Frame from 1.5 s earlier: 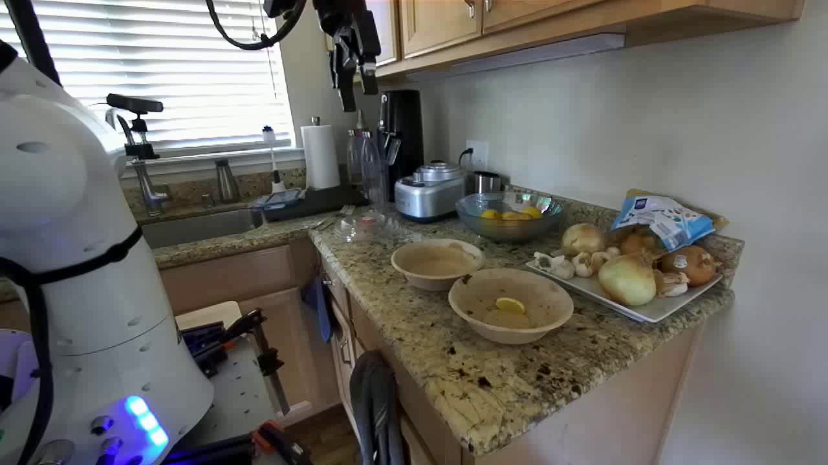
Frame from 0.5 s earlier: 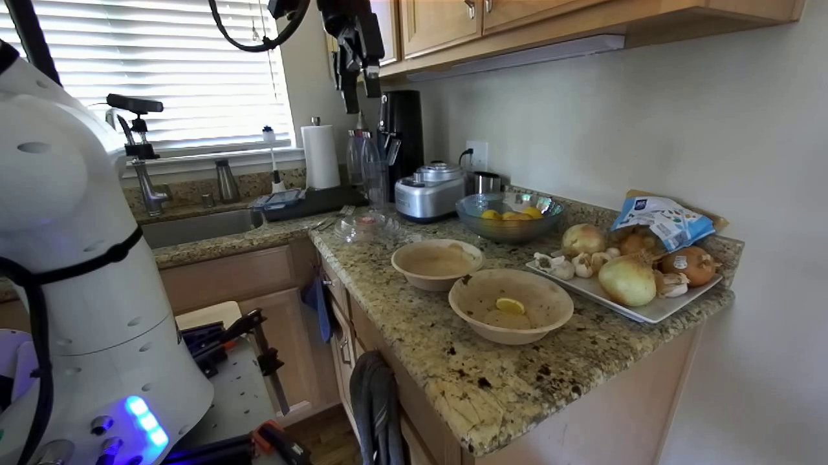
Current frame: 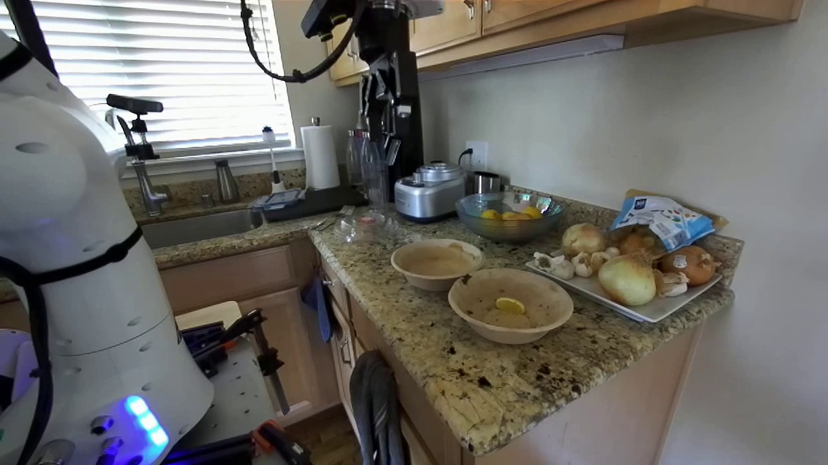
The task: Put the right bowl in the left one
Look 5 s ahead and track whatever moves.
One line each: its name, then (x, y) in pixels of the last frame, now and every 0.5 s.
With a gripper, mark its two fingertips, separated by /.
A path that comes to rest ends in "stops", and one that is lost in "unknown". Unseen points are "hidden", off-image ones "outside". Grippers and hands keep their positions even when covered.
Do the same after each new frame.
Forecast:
gripper: (404, 136)/(380, 141) (418, 166)/(389, 166) (418, 166)/(389, 166) (430, 177)/(399, 173) (465, 205)/(425, 195) (498, 240)/(455, 225) (503, 250)/(459, 233) (506, 256)/(464, 237) (532, 279)/(489, 252) (550, 307)/(505, 274) (558, 323)/(511, 289)

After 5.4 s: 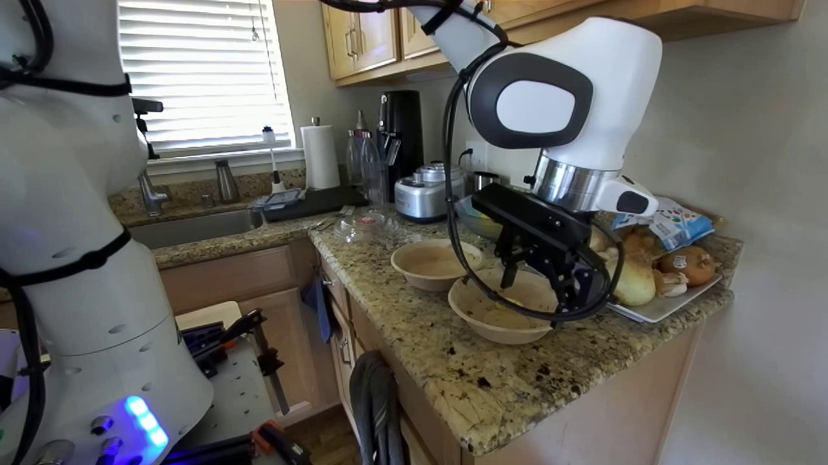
beige bowl with lemon wedge: (510, 306) (510, 306) (510, 306) (510, 306) (510, 306) (505, 305) (510, 308) (491, 305) (486, 294) (486, 272) (474, 247)
gripper: (556, 324)/(509, 289) (554, 337)/(509, 300) (569, 343)/(522, 305) (566, 354)/(532, 325) (571, 355)/(537, 327) (558, 345)/(548, 337) (558, 330)/(555, 328) (532, 323)/(528, 320) (537, 301)/(533, 298) (541, 273)/(538, 271) (522, 236)/(520, 235)

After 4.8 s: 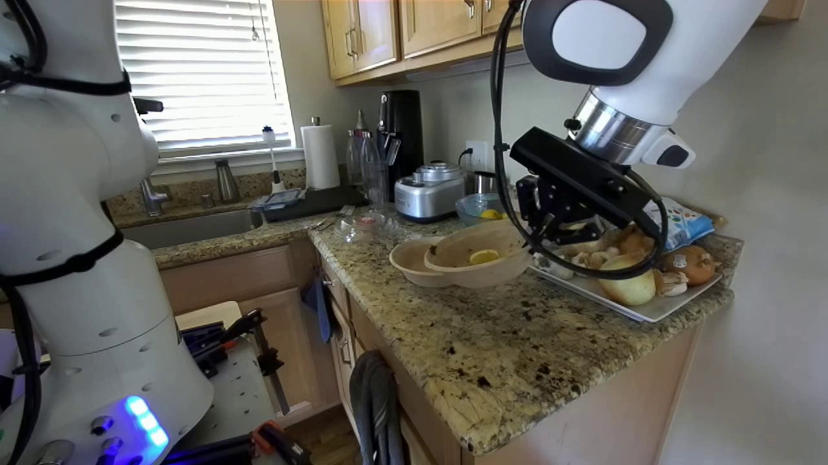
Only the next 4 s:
beige bowl with lemon wedge: (479, 253) (467, 237) (456, 225) (448, 240) (437, 250) (424, 254) stops
gripper: (532, 252)/(530, 251) (504, 223)/(502, 222) (498, 226)/(496, 224) (485, 239)/(484, 238) (466, 251)/(464, 250) (453, 256)/(452, 255) (454, 262)/(443, 251) (467, 260)/(442, 238) (495, 254)/(460, 235)

